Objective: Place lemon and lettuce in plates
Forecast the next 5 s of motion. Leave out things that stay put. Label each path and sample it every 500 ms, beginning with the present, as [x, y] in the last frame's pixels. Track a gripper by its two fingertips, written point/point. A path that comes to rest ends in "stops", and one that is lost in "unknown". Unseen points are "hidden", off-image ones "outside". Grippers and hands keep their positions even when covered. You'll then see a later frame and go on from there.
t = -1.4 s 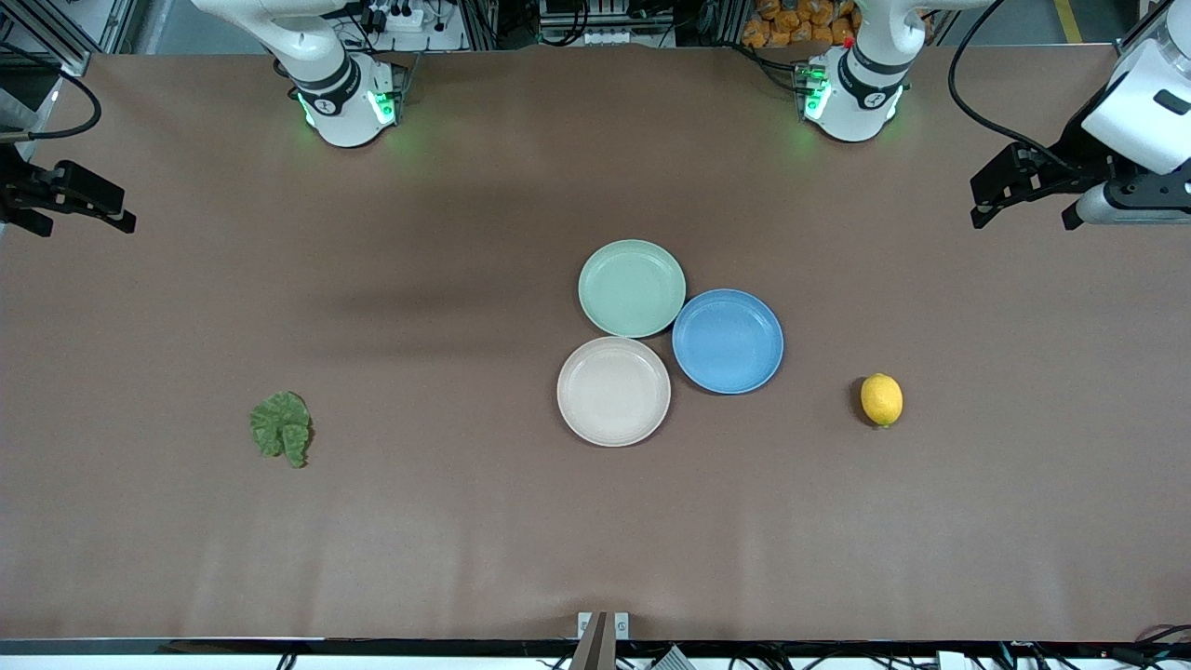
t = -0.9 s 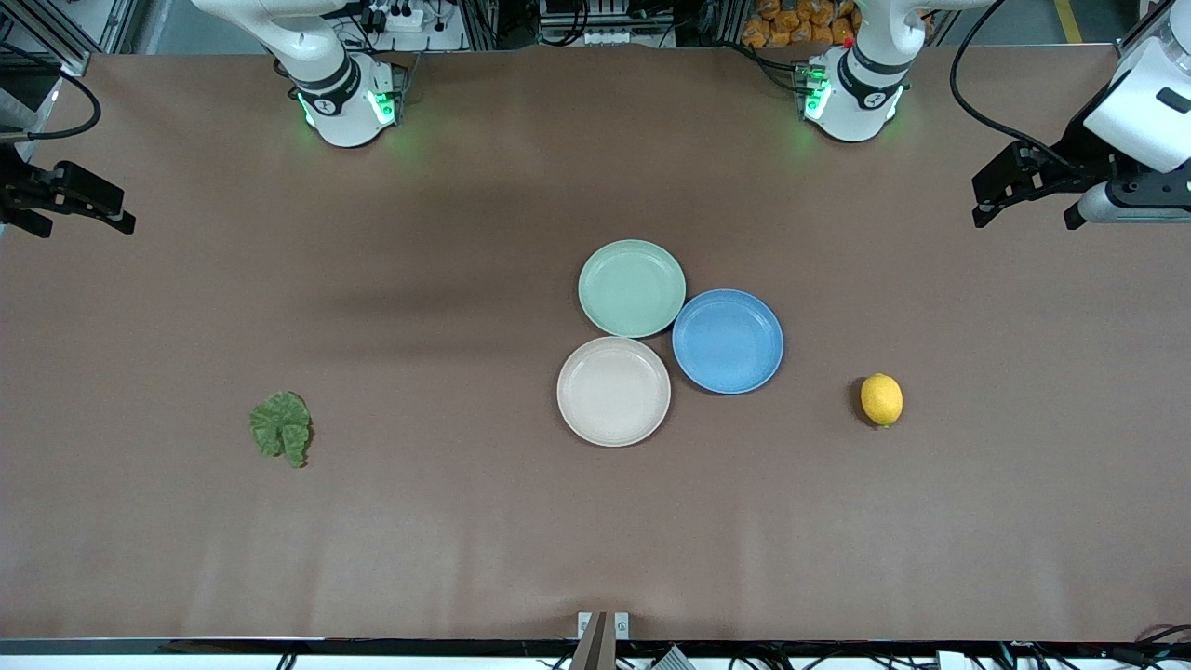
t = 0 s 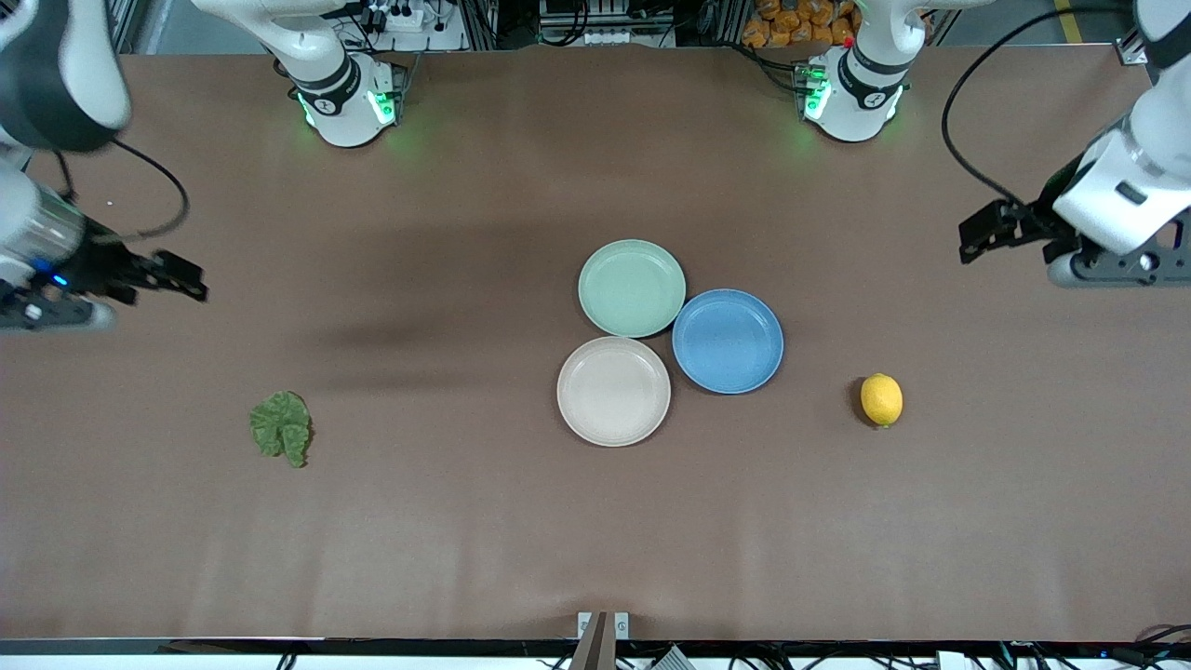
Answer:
green lettuce leaf: [281, 428] [281, 428] [281, 428] [281, 428] [281, 428] [280, 426] [275, 410] [282, 383] [361, 340] [499, 308] [566, 285]
yellow lemon: [882, 400] [882, 400] [882, 400] [882, 400] [882, 400] [882, 401] [886, 407] [893, 419] [894, 434] [869, 435] [807, 424]
robot's left gripper: [965, 256]/[1042, 255] [948, 309]/[1016, 309] [917, 348]/[978, 347] [895, 374]/[949, 373] [871, 387]/[922, 386] [861, 391]/[910, 391] [864, 399]/[899, 399] [871, 411]/[905, 411] [874, 427]/[909, 425] [850, 434]/[884, 429] [772, 425]/[804, 414]
robot's right gripper: [135, 297]/[200, 293] [211, 364]/[266, 362] [236, 405]/[284, 403] [256, 432]/[296, 431] [260, 438]/[294, 437] [278, 438]/[293, 438] [286, 432]/[288, 432] [270, 388]/[272, 388] [357, 347]/[358, 347] [516, 313]/[517, 313] [590, 280]/[591, 281]

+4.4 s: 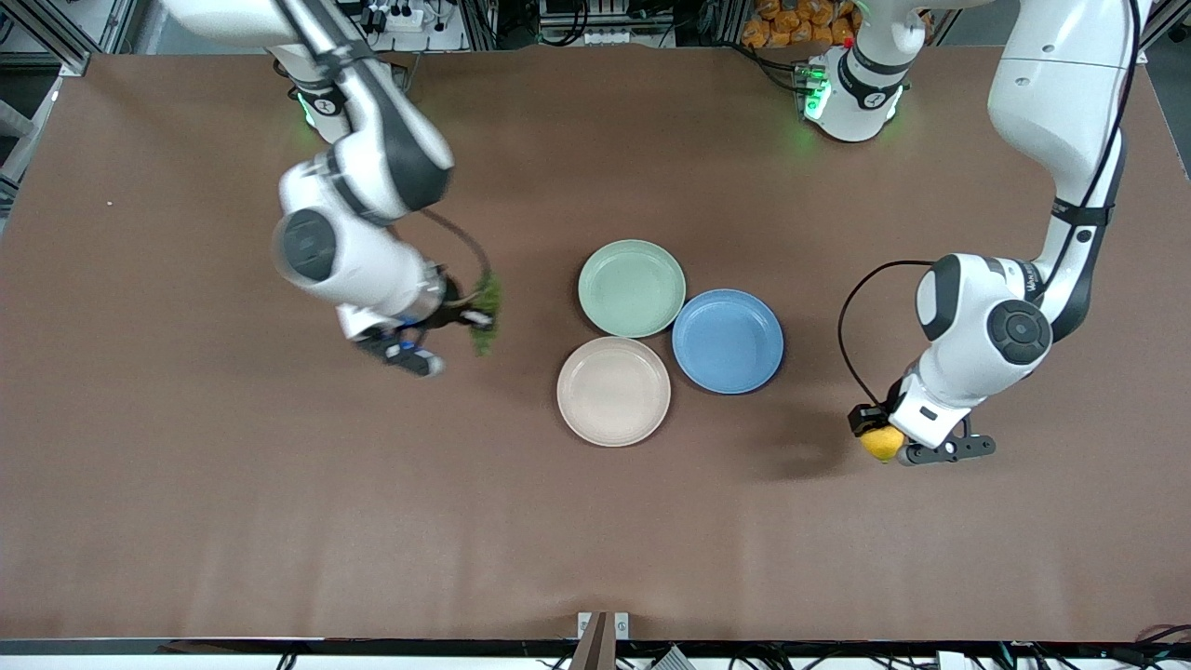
green lettuce leaf: [484, 313] [551, 290] [619, 268] [633, 279] stops
yellow lemon: [882, 437] [821, 426] [759, 415] [732, 407] [688, 399] [657, 392] [640, 387] stops
robot's left gripper: [857, 432]/[892, 428] [793, 430]/[826, 420] [729, 409]/[761, 398] [715, 406]/[747, 394] [670, 397]/[702, 384] [622, 381]/[654, 373] [602, 368]/[646, 357] [668, 401]/[714, 381] [789, 430]/[835, 404] [859, 398]/[906, 372] [883, 331]/[931, 306]
robot's right gripper: [481, 320]/[482, 320] [583, 287]/[584, 288] [621, 268]/[623, 269] [611, 267]/[642, 283] [551, 247]/[602, 265] [425, 219]/[486, 228] [252, 209]/[320, 209] [115, 230]/[185, 228] [54, 229]/[132, 229] [62, 228]/[140, 226] [64, 229]/[142, 227]

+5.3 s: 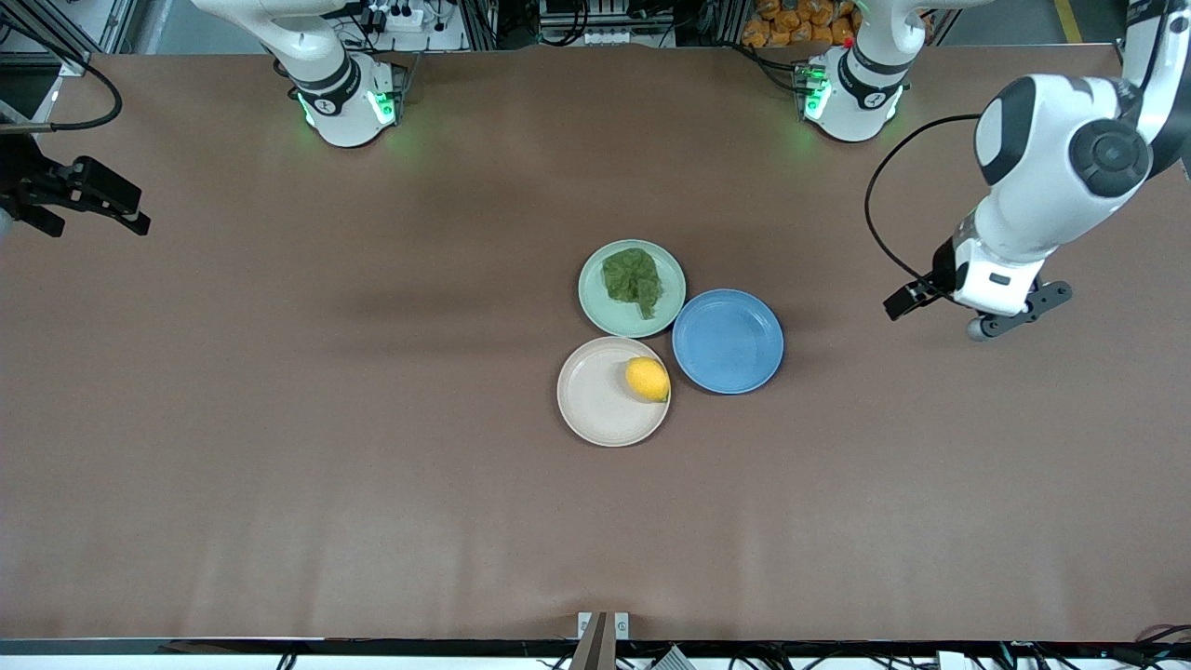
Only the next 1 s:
robot's left gripper: [892, 316]/[941, 292] [956, 322]/[1019, 310] [986, 249]/[1064, 241]

